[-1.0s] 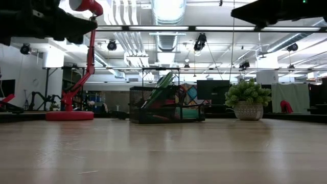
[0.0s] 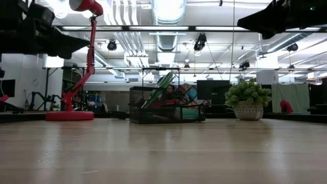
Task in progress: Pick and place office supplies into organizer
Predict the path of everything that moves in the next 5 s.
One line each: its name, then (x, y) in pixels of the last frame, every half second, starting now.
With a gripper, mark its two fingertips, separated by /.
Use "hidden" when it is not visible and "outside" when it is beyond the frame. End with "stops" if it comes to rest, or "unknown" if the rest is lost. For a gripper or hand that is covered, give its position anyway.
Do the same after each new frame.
robot's left gripper: (87, 43)/(87, 43) (82, 48)/(82, 48) (82, 47)/(82, 47) (82, 48)/(82, 48) stops
robot's right gripper: (237, 22)/(237, 24) (242, 39)/(241, 39) (243, 45)/(243, 45) (254, 47)/(254, 47) stops

